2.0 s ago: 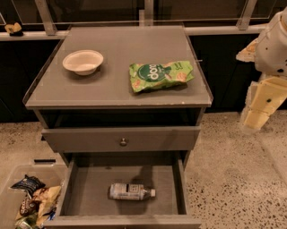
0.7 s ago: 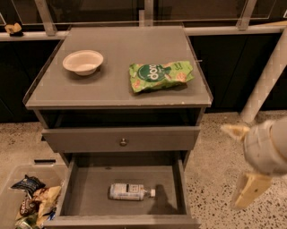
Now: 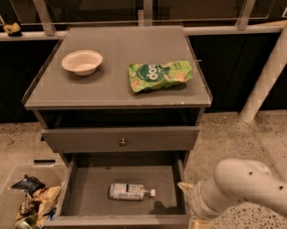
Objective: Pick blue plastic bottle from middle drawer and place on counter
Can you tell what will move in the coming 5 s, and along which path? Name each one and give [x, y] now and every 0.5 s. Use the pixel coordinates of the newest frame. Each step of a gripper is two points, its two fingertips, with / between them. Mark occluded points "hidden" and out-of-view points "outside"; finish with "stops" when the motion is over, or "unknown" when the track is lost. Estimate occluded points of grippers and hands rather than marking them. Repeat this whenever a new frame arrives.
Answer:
white robot gripper with yellow fingers: [178, 184]/[188, 227] [167, 188]/[169, 227] [168, 186]/[170, 227] [169, 184]/[172, 227] [166, 181]/[170, 227] [162, 175]/[165, 224] [157, 164]/[156, 211] [155, 163]/[154, 210] [150, 161]/[146, 206] [143, 161]/[138, 205] [135, 164]/[130, 207]

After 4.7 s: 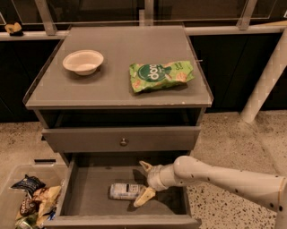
clear plastic bottle with blue label: [131, 192] [131, 192] [131, 192] [131, 192] [131, 192] [130, 193] [130, 193] [132, 192] [138, 187] [146, 181] [155, 169]
white robot gripper with yellow fingers: [140, 162]/[135, 206] [133, 165]/[128, 208] [127, 169]/[122, 211] [123, 174]/[117, 212] [121, 177]/[116, 209] [119, 179]/[115, 207] [119, 180]/[115, 208] [120, 179]/[117, 207] [128, 174]/[124, 200] [136, 169]/[132, 192] [145, 158]/[142, 179]

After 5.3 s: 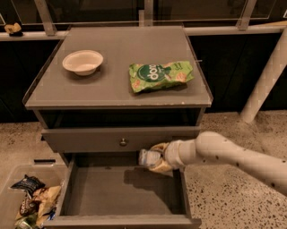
clear plastic bottle with blue label: [161, 160] [167, 155] [172, 157] [183, 163] [190, 171] [195, 179] [199, 183] [190, 169] [184, 145] [180, 118] [177, 91]
white robot gripper with yellow fingers: [151, 148]/[149, 169] [155, 144]/[156, 165] [159, 146]/[160, 168] [171, 150]/[171, 175] [176, 157]/[176, 184] [178, 164]/[179, 193] [180, 168]/[182, 199] [168, 150]/[172, 188] [163, 127]/[167, 166] [160, 100]/[164, 139] [158, 74]/[162, 111]

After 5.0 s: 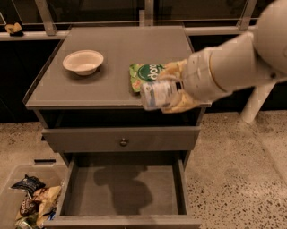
clear plastic bottle with blue label: [177, 91] [177, 72] [170, 61] [159, 54] [143, 47] [137, 37] [139, 40] [133, 46] stops
white robot gripper with yellow fingers: [158, 74]/[162, 111] [159, 58]/[165, 89] [151, 47]/[158, 80] [141, 42]/[149, 71] [126, 38]/[133, 63] [119, 28]/[127, 54] [122, 30]/[128, 55] [117, 37]/[125, 60] stops

